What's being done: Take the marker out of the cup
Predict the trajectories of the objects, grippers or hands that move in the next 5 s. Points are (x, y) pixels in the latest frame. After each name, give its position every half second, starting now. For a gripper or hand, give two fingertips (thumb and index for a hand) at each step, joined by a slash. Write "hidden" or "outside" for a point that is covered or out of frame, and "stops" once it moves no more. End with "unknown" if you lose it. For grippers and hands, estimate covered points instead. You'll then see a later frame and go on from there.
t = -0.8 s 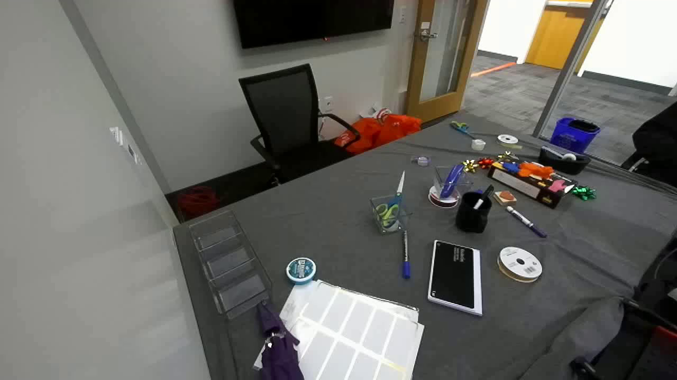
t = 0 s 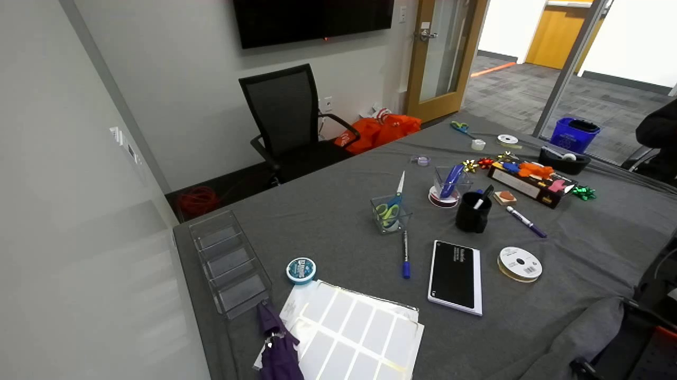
human hand: outside (662, 130)/(659, 142) (639, 143)/(635, 155) (623, 153)/(618, 164) outside (675, 127)/(674, 138) (669, 143)/(664, 155) (672, 153)/(666, 166) (674, 157)/(668, 170) (675, 161)/(669, 174) (675, 163)/(669, 175)
gripper: outside outside (616, 127)/(602, 121) (556, 135)/(539, 128) (545, 136)/(527, 130) (541, 142)/(523, 138) (520, 155)/(503, 151) (497, 171)/(481, 169) (497, 180)/(484, 178) (498, 183)/(485, 181) (496, 191)/(486, 190)

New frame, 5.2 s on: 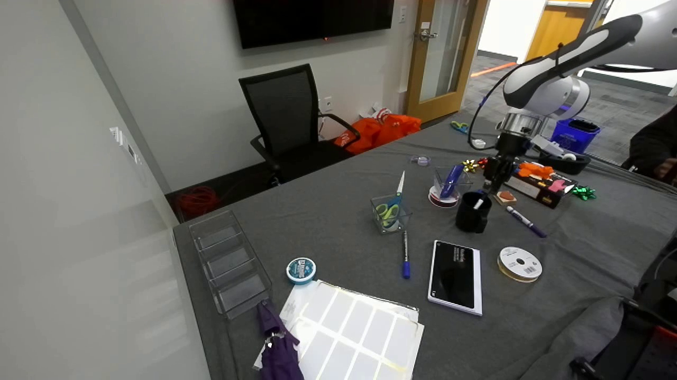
white marker with dark cap: (478, 205) (479, 204) (492, 194) (509, 177) (502, 154) (457, 129) (442, 137) (433, 138) (434, 149) (436, 160) (437, 169)
human hand: (675, 163)/(669, 175) (676, 160)/(673, 171) outside outside (675, 110)/(672, 123) (652, 125)/(647, 139) (632, 135)/(625, 147) (621, 144)/(615, 156) (635, 136)/(630, 148) (651, 126)/(646, 139) (662, 119)/(658, 133)
gripper: (494, 193)/(486, 193) (489, 193)/(487, 193) (500, 187)/(498, 187) (523, 163)/(522, 161) (525, 141)/(524, 139) (476, 120)/(474, 118) (458, 131)/(454, 130) (445, 134)/(441, 133) (444, 139)/(436, 136) (451, 137)/(432, 130) (469, 134)/(445, 129)

